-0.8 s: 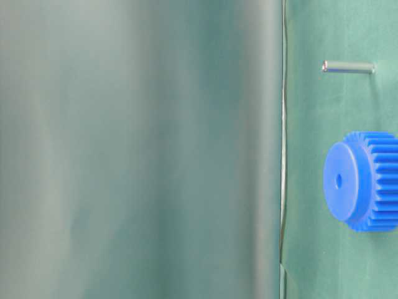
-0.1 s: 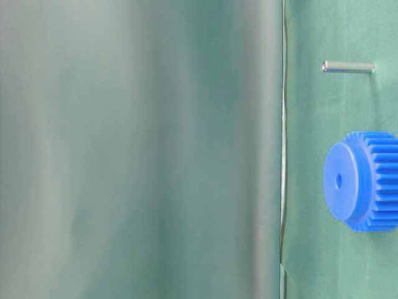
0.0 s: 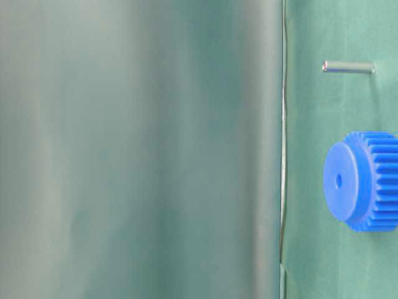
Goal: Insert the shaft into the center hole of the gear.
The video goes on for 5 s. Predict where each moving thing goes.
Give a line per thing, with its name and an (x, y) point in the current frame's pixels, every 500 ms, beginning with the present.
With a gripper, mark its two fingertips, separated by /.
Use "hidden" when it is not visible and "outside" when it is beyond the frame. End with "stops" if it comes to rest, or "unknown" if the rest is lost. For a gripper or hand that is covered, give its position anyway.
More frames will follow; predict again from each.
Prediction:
silver metal shaft: (348, 67) (348, 67) (348, 67) (348, 67) (344, 67) (304, 71) (254, 87) (252, 135) (265, 179) (315, 180) (341, 181)
black robot gripper: outside (247, 53)/(229, 60) (284, 60)/(268, 65) (321, 66)/(307, 70) (331, 70)/(321, 72) (292, 73)/(285, 74) (240, 88)/(234, 89) (237, 137)/(231, 138) (250, 182)/(245, 182) (300, 184)/(294, 184) (326, 184)/(320, 185)

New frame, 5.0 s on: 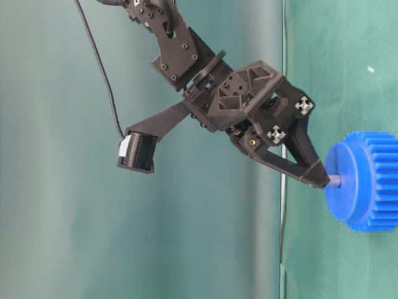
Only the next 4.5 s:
silver metal shaft: (341, 181) (340, 181) (340, 181) (264, 173) (297, 132) (331, 90) (342, 77) (347, 71) stops
black robot gripper: (326, 184)/(320, 185) (325, 185)/(320, 185) (325, 185)/(320, 185) (253, 176)/(245, 176) (286, 135)/(278, 136) (321, 94)/(313, 96) (332, 81)/(323, 83) (336, 75)/(327, 77) stops

